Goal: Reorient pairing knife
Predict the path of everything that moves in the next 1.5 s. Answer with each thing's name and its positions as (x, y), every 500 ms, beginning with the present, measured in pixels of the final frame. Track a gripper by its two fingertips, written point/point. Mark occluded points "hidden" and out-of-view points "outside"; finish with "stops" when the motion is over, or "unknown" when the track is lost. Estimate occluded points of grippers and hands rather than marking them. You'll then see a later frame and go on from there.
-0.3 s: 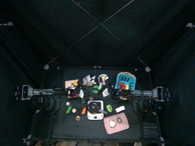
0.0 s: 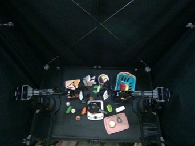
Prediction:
paring knife: (98, 90) (97, 95) (97, 97) (97, 97)
left gripper: (91, 96)/(90, 95) (92, 98)/(92, 94) (95, 97)/(94, 91) (97, 94)/(97, 90)
right gripper: (97, 95)/(97, 94) (96, 100)/(96, 98) (95, 101)/(96, 100) (95, 101)/(96, 100)

